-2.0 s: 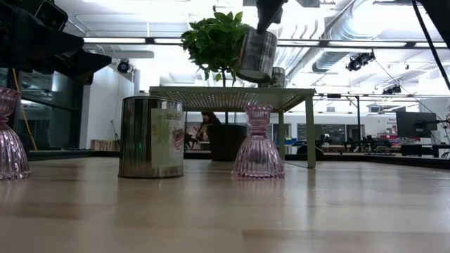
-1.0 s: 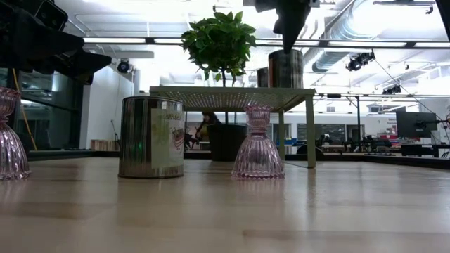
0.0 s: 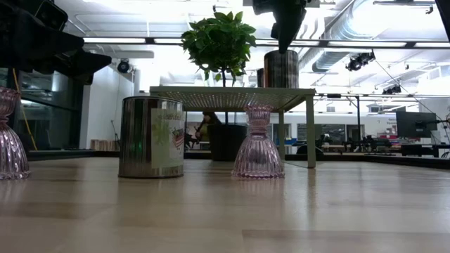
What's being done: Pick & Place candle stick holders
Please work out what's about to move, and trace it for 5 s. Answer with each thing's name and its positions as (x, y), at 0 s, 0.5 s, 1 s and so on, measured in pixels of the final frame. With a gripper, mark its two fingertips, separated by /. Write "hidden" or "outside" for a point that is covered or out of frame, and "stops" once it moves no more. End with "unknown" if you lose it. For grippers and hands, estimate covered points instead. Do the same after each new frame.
robot's right gripper: (282, 53)/(282, 53) (281, 53)/(281, 53) (283, 53)/(283, 53) (284, 52)/(282, 56) (284, 51)/(282, 56) (284, 52)/(282, 56) (285, 54)/(282, 59) (278, 16)/(276, 23) outside (316, 3)/(311, 14) (333, 42)/(325, 52)

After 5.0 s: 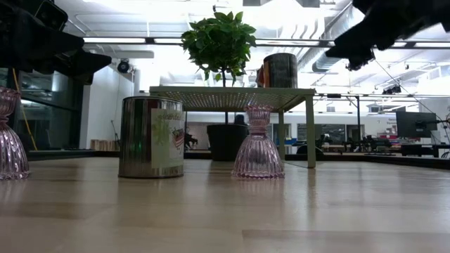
robot's left gripper: (108, 62)/(81, 46) (108, 60)/(82, 44) (110, 50)/(83, 32) (112, 57)/(91, 35) (124, 59)/(114, 37) (147, 59)/(143, 41) (164, 71)/(164, 57) (137, 80)/(147, 65) (123, 101)/(145, 87) (110, 116)/(134, 108) (106, 116)/(130, 109)
robot's right gripper: (333, 42)/(325, 52) (344, 50)/(335, 60) (348, 55)/(338, 65) (351, 53)/(339, 63) (349, 52)/(338, 62) (353, 55)/(341, 65) (353, 61)/(342, 70) stops

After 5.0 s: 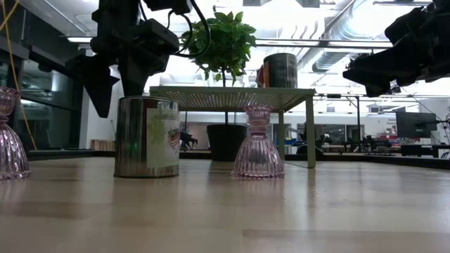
candle tin with cake label: (147, 137) (145, 137) (146, 137) (155, 137) (151, 137) (148, 135) (153, 131) (158, 128) (169, 99) (184, 69) (199, 52)
robot's left gripper: (106, 116)/(130, 109) (113, 115)/(129, 111) (119, 116)/(130, 112) (123, 129)/(131, 126) (127, 128)/(128, 128) (127, 128)/(127, 128) (142, 118)/(142, 118) (153, 103)/(153, 103) (154, 92)/(154, 92) (176, 51)/(176, 51) (187, 44)/(187, 44)

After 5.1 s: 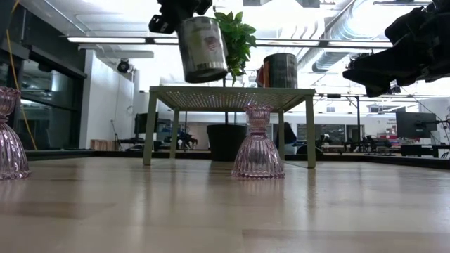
candle tin with cake label: (202, 51) (222, 57) (233, 71) stops
robot's left gripper: (190, 44)/(190, 44) (209, 50)/(209, 50) (220, 63)/(220, 63) (219, 64)/(219, 64) (218, 65)/(219, 64) (216, 64)/(220, 61) (211, 39)/(215, 35) (205, 17)/(208, 16) (200, 27)/(200, 27) (187, 41)/(187, 41) (188, 59)/(188, 59)

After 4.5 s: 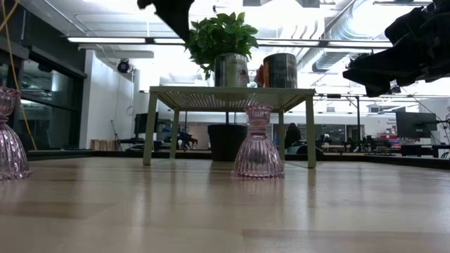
candle tin with cake label: (231, 74) (231, 74) (231, 74) (232, 74) (232, 74) (234, 74) (238, 75) (240, 75) stops
robot's left gripper: (187, 41)/(187, 41) (188, 59)/(188, 59) (202, 73)/(203, 73) (215, 78)/(215, 78) (215, 75)/(215, 75) (217, 73)/(217, 73) (223, 78)/(223, 78) (226, 69)/(226, 69) stops

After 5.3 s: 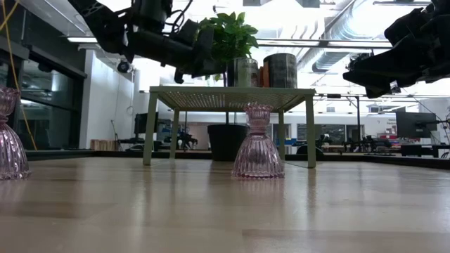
robot's left gripper: (224, 70)/(224, 70) (227, 74)/(227, 74) (227, 71)/(227, 71) (234, 74)/(234, 74) (225, 76)/(225, 76) (198, 62)/(198, 62) (153, 50)/(153, 50) (100, 23)/(100, 23) (60, 20)/(60, 20) outside (20, 64)/(14, 51)

